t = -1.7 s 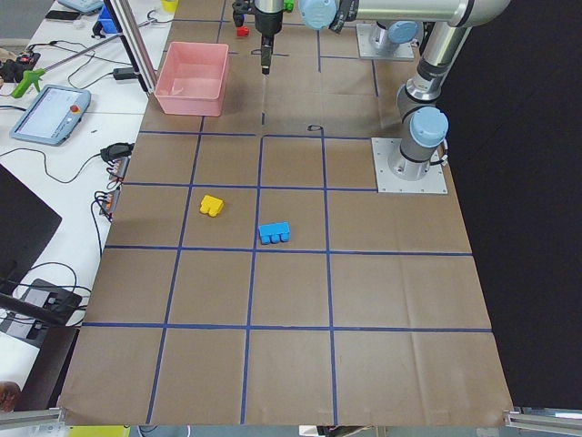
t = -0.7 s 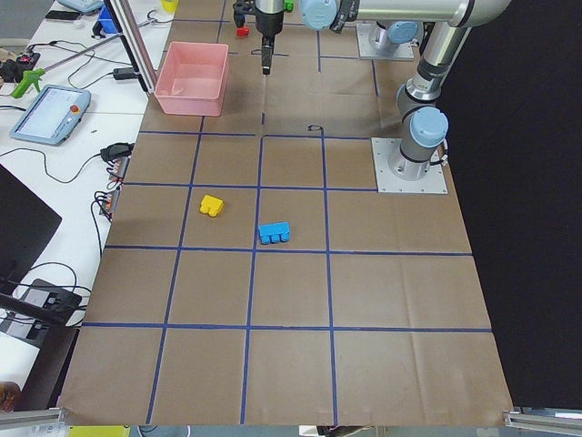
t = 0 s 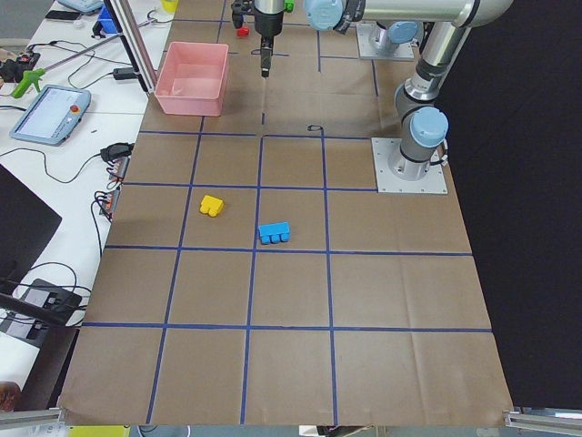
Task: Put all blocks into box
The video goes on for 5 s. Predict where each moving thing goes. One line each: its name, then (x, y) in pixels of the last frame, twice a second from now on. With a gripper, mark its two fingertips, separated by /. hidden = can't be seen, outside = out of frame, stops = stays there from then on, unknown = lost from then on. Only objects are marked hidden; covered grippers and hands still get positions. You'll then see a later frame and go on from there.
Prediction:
robot's left gripper: (265, 76)/(267, 57) (266, 108)/(265, 88) (286, 171)/(280, 146) (302, 200)/(294, 173) (296, 219)/(289, 192) (282, 238)/(275, 211) (267, 246)/(262, 221) (271, 246)/(265, 223) (274, 246)/(267, 223) (274, 246)/(269, 225) (274, 245)/(270, 228)
robot's right gripper: outside outside outside outside outside outside outside outside outside (282, 1)/outside (283, 4)/outside

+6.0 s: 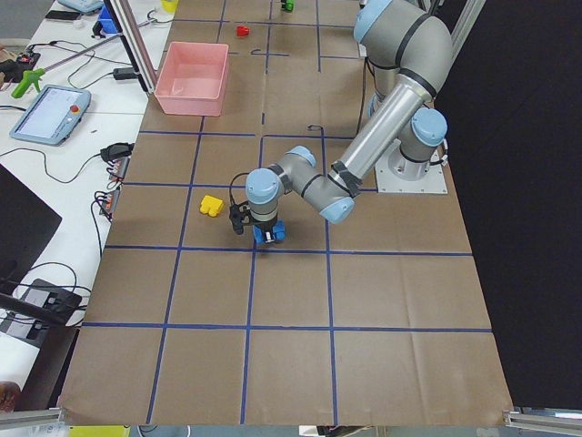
blue block: (269, 232) (252, 192) (235, 152) (218, 113) (211, 89) (206, 66) (204, 74) (203, 86) (202, 96) stops
robot's left gripper: (266, 240)/(263, 224) (251, 214)/(249, 197) (222, 158)/(223, 141) (210, 101)/(213, 88) (204, 69)/(208, 58) (201, 71)/(205, 61) (196, 83)/(200, 73) (190, 82)/(197, 68) (189, 76)/(195, 59) (189, 94)/(196, 75) (196, 141)/(202, 117)
robot's right gripper: (284, 8)/outside (284, 8)/outside (284, 8)/(286, 1) (283, 1)/outside outside outside outside outside outside (209, 19)/(214, 15) (198, 59)/(202, 54)

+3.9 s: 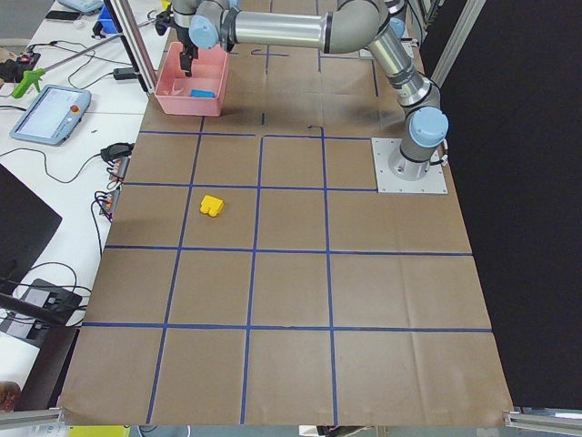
green block: hidden hidden hidden hidden (198, 72) (196, 81) stops
robot's left gripper: (189, 76)/(195, 60) (189, 88)/(195, 69) (195, 133)/(200, 110) (198, 180)/(205, 154) (195, 206)/(201, 181) (197, 203)/(209, 181) (206, 210)/(219, 189) (206, 215)/(218, 194) stops
robot's right gripper: outside (215, 14)/(218, 9) (197, 53)/(201, 48) (200, 72)/(204, 67) (191, 68)/(196, 58) (191, 61)/(195, 52) (207, 28)/(208, 16) outside outside (243, 18)/(245, 6) (245, 32)/(246, 20)

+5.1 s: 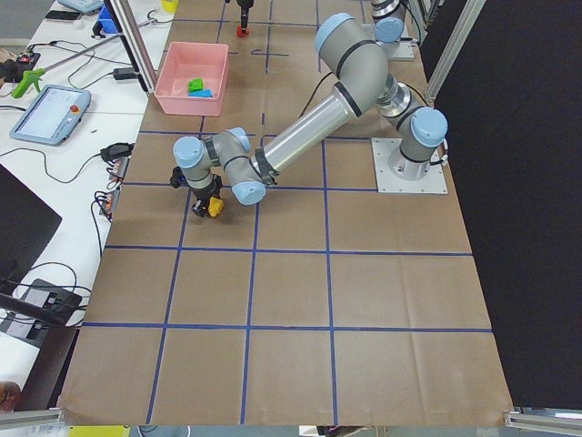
yellow block: (212, 206) (207, 201) (201, 196) (193, 157) (185, 116) (189, 96) (193, 77) (194, 84) (194, 89) stops
robot's left gripper: (208, 215)/(218, 198) (208, 213)/(216, 200) (198, 206)/(207, 193) (180, 173)/(190, 159) (182, 129)/(188, 116) (195, 85)/(197, 73) (196, 81)/(196, 70) (191, 83)/(191, 66) (192, 78)/(194, 60) (230, 77)/(233, 57) (268, 82)/(271, 62)
robot's right gripper: (244, 33)/(245, 21) (239, 34)/(240, 23) (241, 36)/(242, 25) (241, 36)/(241, 29) (239, 32)/(239, 28) (237, 18)/(237, 14) (238, 3)/outside outside outside (207, 24)/(207, 20) (194, 55)/(194, 51)

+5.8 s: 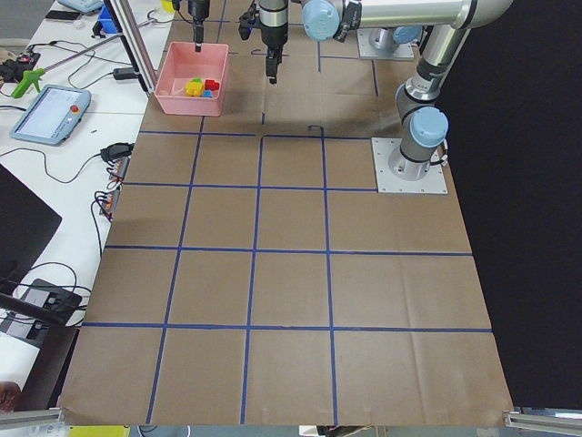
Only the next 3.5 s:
robot's right gripper: (199, 50)/(197, 41) (227, 10)/(228, 1) outside outside outside outside stops

